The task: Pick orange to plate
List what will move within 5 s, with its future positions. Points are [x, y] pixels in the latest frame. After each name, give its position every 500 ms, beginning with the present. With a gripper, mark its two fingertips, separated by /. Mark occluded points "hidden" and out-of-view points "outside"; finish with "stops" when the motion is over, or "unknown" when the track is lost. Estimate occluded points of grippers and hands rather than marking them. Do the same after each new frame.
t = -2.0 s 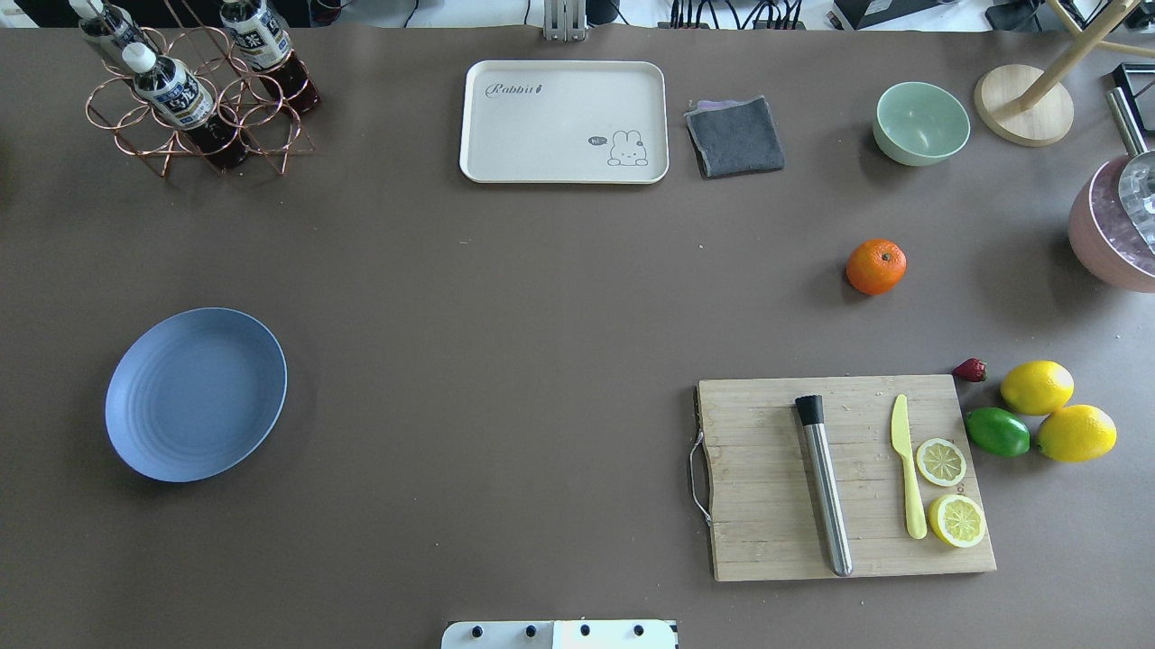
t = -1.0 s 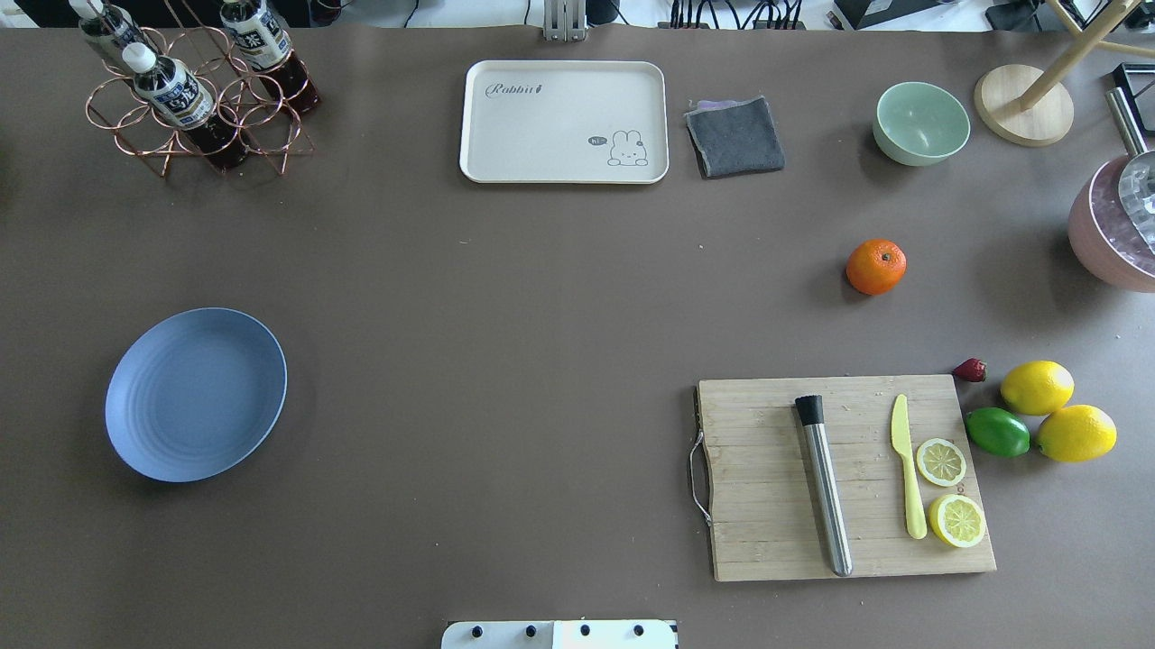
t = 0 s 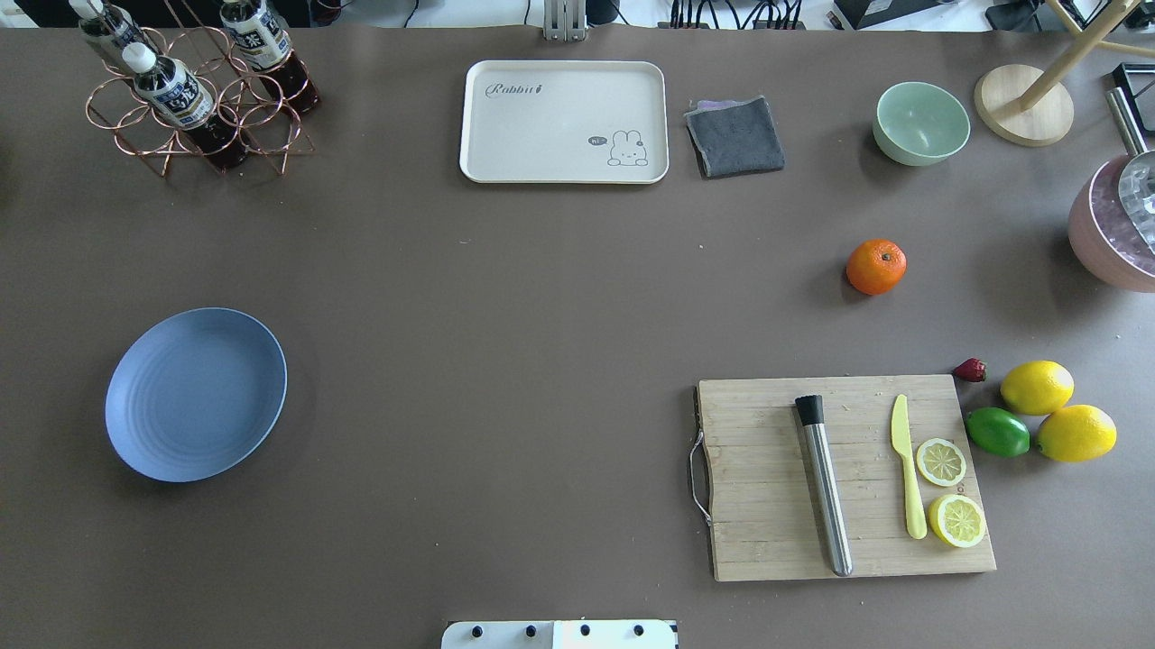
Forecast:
blue plate: [195, 395] [195, 395] [195, 395] [195, 395] [195, 395] [195, 395] [197, 395] [204, 396] [226, 373] [364, 275] [515, 298]
robot's left gripper: outside outside outside outside [31, 252]/[87, 260] [76, 362]/[127, 372] [107, 400]/[148, 410] [123, 405]/[129, 406] [135, 345]/[138, 345] [286, 270]/[289, 269] [434, 300]/[438, 299]
robot's right gripper: outside outside outside outside [1071, 194]/[1148, 181] [1040, 203]/[1119, 192] stops

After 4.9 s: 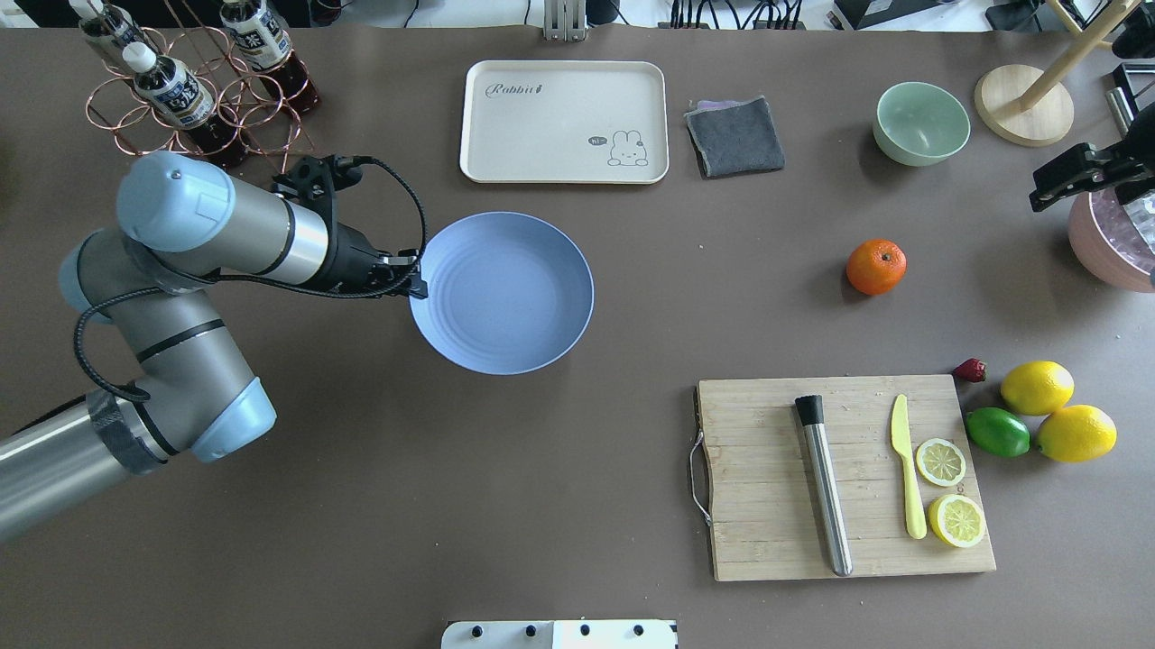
blue plate: [502, 292] [558, 318] [565, 323] stops
orange: [875, 267] [875, 267] [875, 267] [875, 267] [875, 267] [875, 267] [875, 267] [875, 267] [863, 262] [778, 257] [640, 273]
robot's left gripper: [410, 290]/[413, 290] [482, 323]/[486, 323] [466, 321]/[484, 319] [278, 236]/[343, 234] [15, 194]/[87, 213] outside outside outside outside outside outside
robot's right gripper: [1035, 204]/[1114, 197] [1035, 205]/[1115, 198] [1033, 205]/[1113, 198] [1031, 207]/[1110, 200] [1016, 213]/[1093, 207] [918, 222]/[985, 221] [856, 241]/[918, 242] [844, 260]/[905, 260] [839, 266]/[890, 267] [764, 245]/[815, 252] [615, 263]/[666, 276]

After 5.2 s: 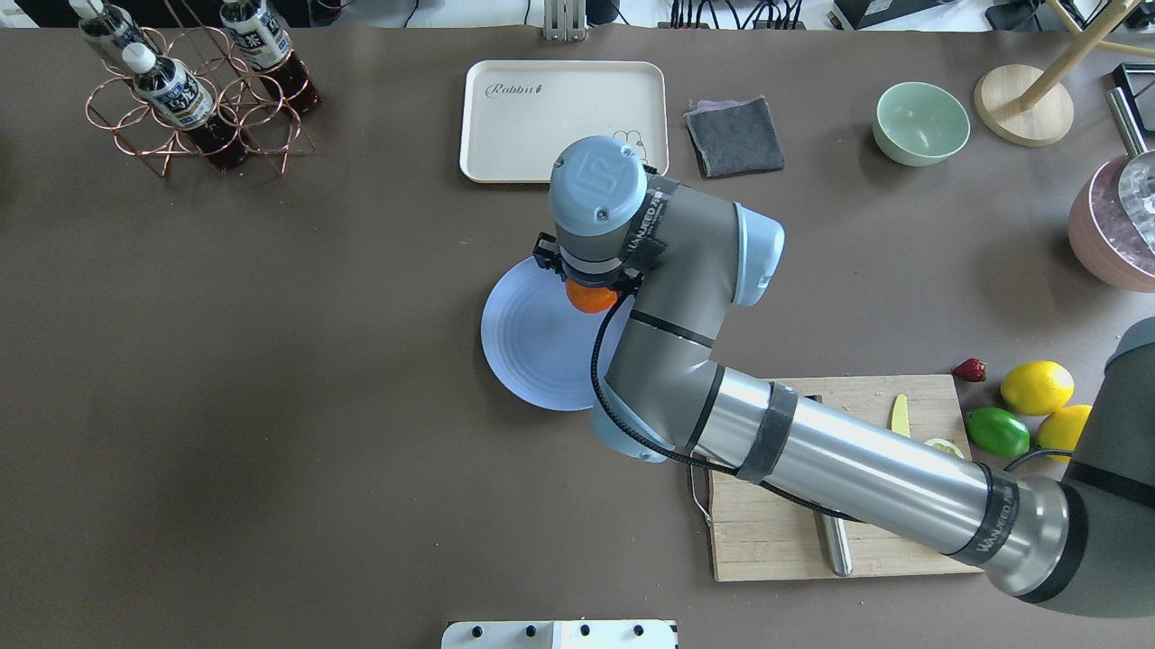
orange: [592, 285] [558, 324] [557, 319] [556, 301] stops
robot's right gripper: [573, 276]/[623, 291] [532, 315]/[580, 331] [537, 304]/[586, 319] [564, 256]/[629, 276] [736, 187]/[805, 193] [1019, 170]/[1089, 154] outside outside outside outside outside

